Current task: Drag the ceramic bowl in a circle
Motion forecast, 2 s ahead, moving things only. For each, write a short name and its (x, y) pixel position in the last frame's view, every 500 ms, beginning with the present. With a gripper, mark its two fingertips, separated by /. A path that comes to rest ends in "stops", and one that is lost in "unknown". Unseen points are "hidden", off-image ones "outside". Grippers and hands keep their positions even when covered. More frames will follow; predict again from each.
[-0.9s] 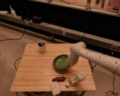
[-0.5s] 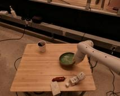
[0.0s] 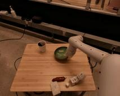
green ceramic bowl: (62, 53) (56, 58) (50, 63) (54, 65) (60, 64)
robot's right gripper: (68, 59)/(68, 59) (56, 61)/(56, 61) (53, 67)/(53, 67) (62, 70)/(61, 70) (71, 66)/(70, 66)

